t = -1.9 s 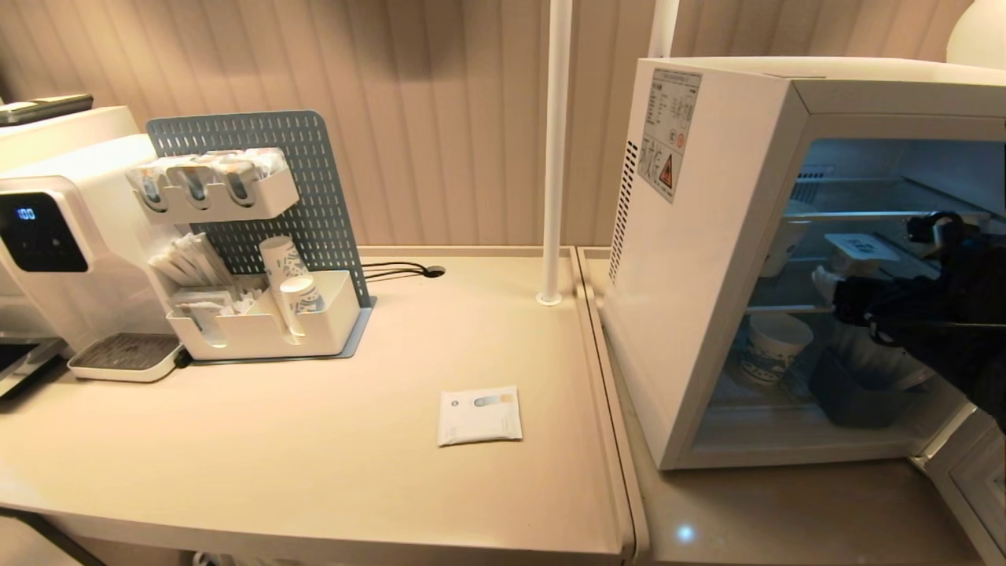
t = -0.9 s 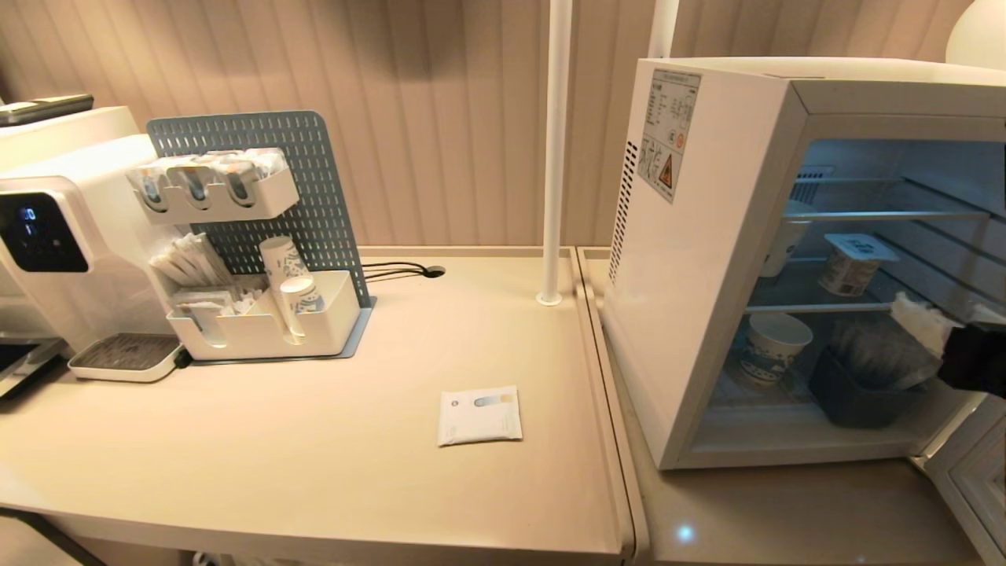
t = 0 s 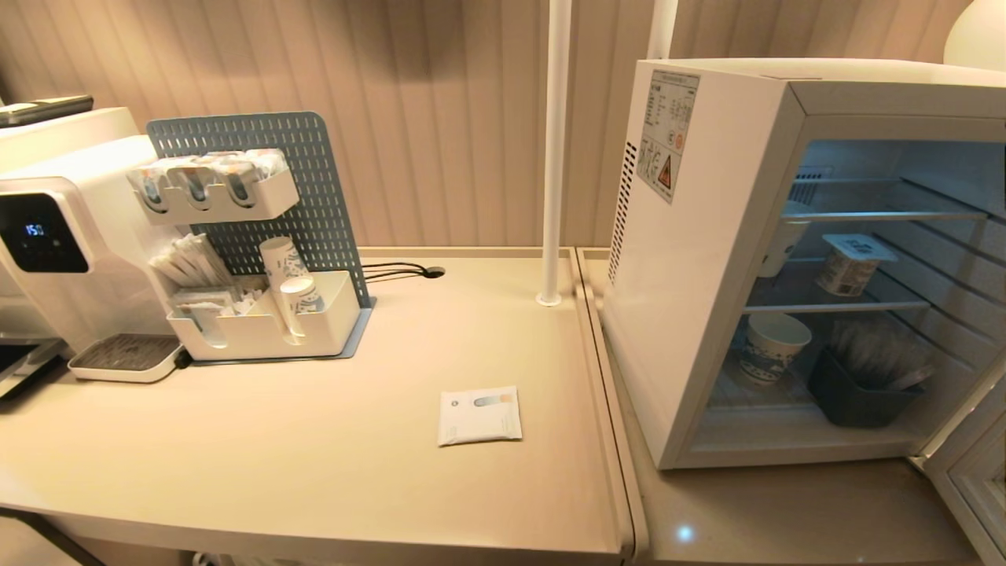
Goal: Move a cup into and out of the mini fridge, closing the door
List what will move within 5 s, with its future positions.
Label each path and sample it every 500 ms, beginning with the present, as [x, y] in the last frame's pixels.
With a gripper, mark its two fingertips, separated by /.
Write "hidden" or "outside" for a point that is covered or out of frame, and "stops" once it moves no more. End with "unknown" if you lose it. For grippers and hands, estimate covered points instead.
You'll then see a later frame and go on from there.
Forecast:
mini fridge door with glass window: [975, 476] [975, 476] [975, 476] [975, 476] [975, 476] [970, 452] [956, 385] [935, 321] [912, 289] [890, 286] [850, 281]

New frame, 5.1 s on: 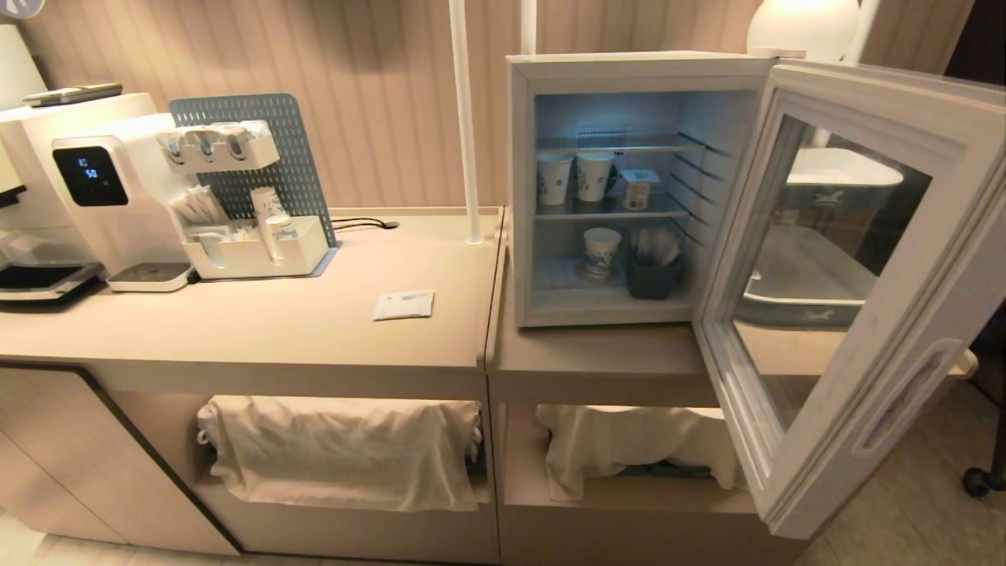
mini fridge door with glass window: [844, 280] [820, 277] [820, 277] [820, 277] [820, 277] [818, 276] [775, 272] [732, 267] [682, 245] [627, 200] [627, 200]
robot's right gripper: outside outside outside [940, 383]/[940, 383] [902, 410]/[901, 409] outside [978, 286]/[978, 288] [827, 257]/[827, 259] [693, 212]/[694, 213] [630, 235]/[632, 235] [674, 257]/[676, 258]

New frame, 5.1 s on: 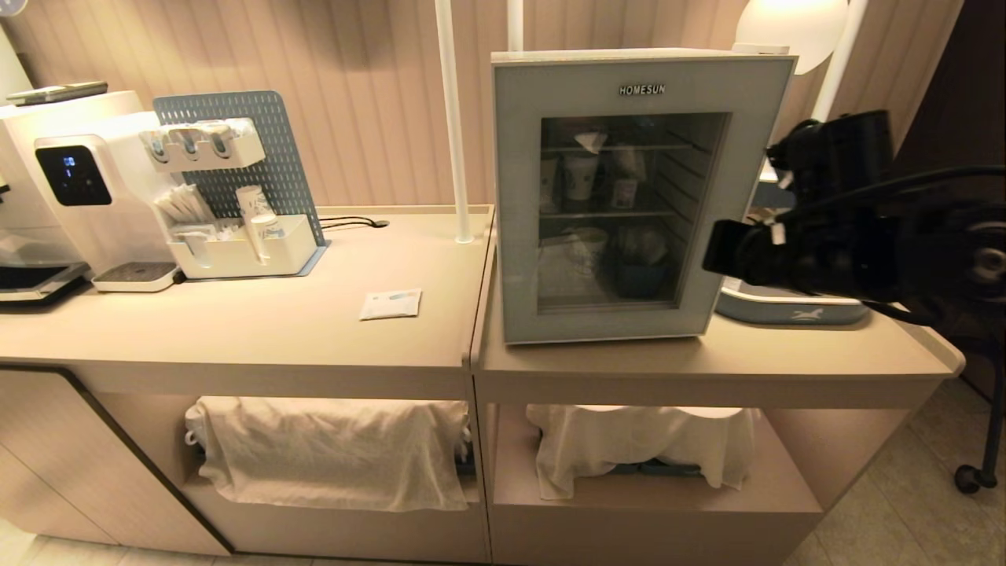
mini fridge door with glass window: [627, 200] [627, 200] [627, 200] [627, 200] [629, 203] [647, 222] [669, 244] [639, 251] [605, 255] stops
robot's right gripper: [726, 261]/[728, 261] outside outside outside stops

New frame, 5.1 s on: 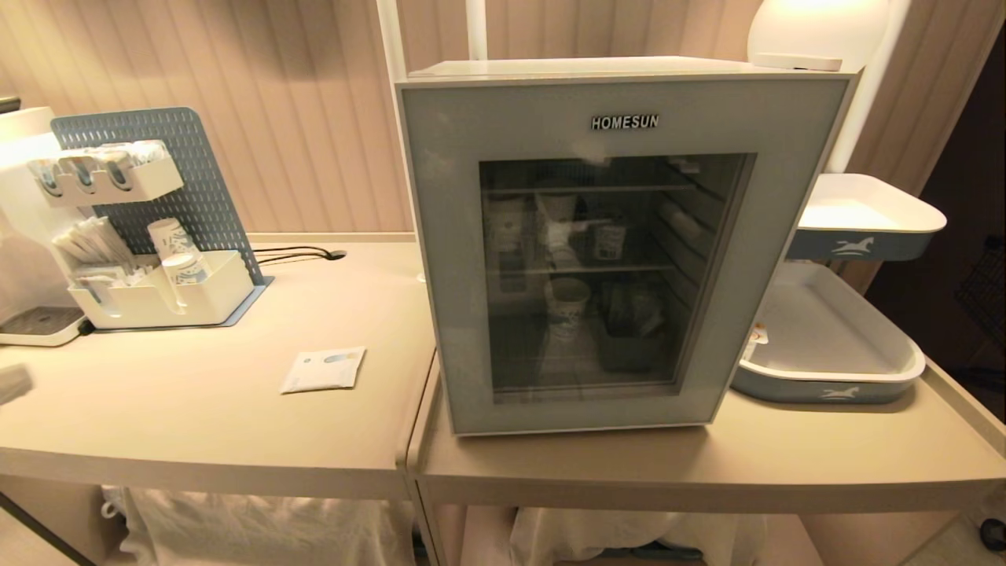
mini fridge door with glass window: [602, 256] [602, 256] [602, 256] [602, 256] [602, 256] [605, 256] [603, 256] [602, 256] [602, 256] [604, 260] [613, 277]
robot's left gripper: [24, 359]/[29, 357] [281, 320]/[300, 320] [345, 309]/[347, 328] [397, 305]/[398, 335] [428, 314]/[430, 348] [435, 309]/[442, 343] [432, 310]/[440, 342] [417, 309]/[425, 340] [437, 313]/[446, 345] [442, 317]/[449, 354] [433, 346]/[428, 412]

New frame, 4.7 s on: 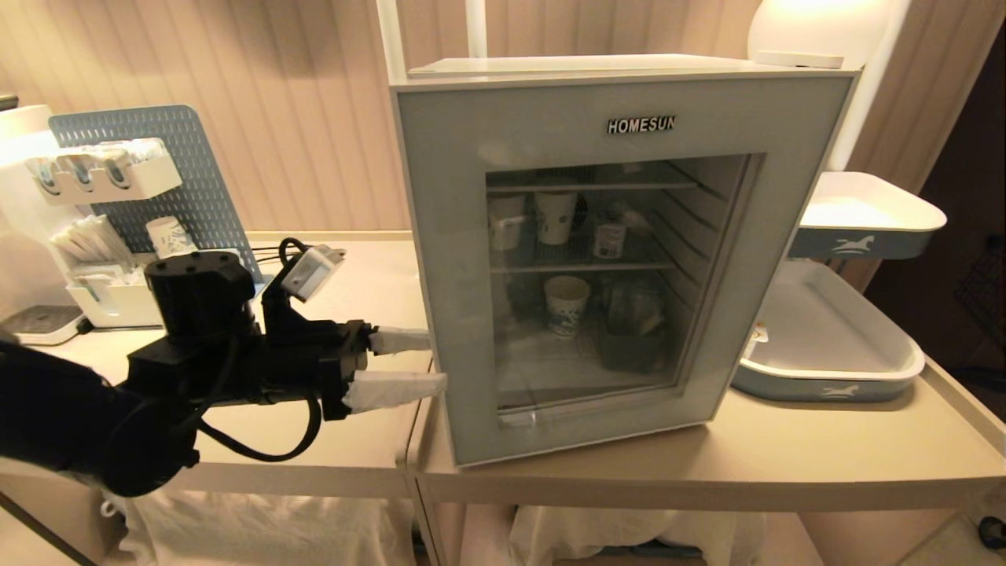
mini fridge door with glass window: [607, 264] [618, 286] [621, 291] [625, 293] [707, 324] [868, 333] [875, 331] stops
robot's left gripper: [443, 331]/[446, 378] [405, 374]/[400, 433] [404, 368]/[405, 369] [478, 396]/[479, 397] [582, 527]/[583, 531] [518, 486]/[519, 489] [218, 304]/[220, 304] outside outside outside outside

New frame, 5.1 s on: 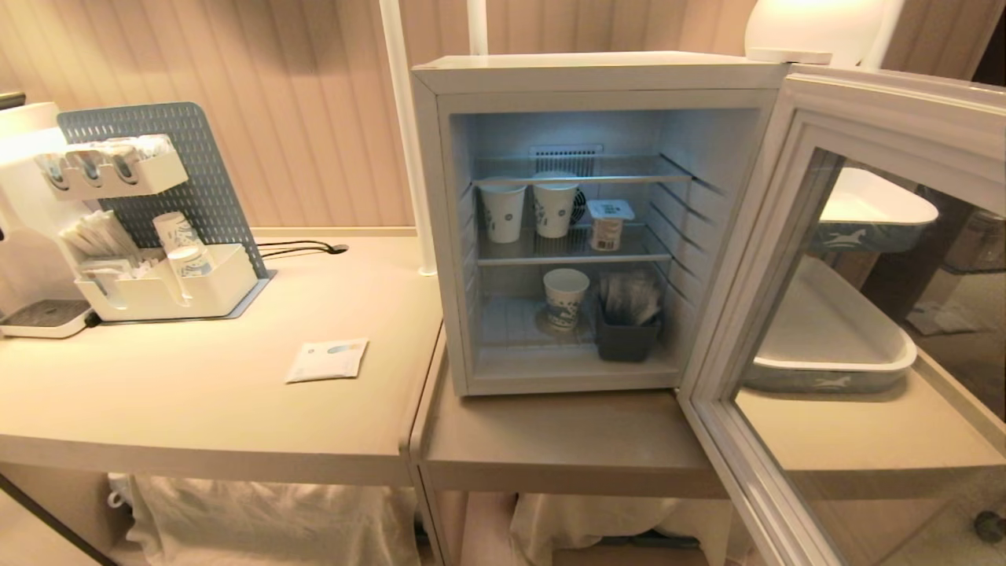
mini fridge door with glass window: [874, 324] [849, 300] [826, 283] [830, 278] [863, 274] [891, 276] [908, 291] [926, 307] [936, 320] [942, 330] [946, 338]

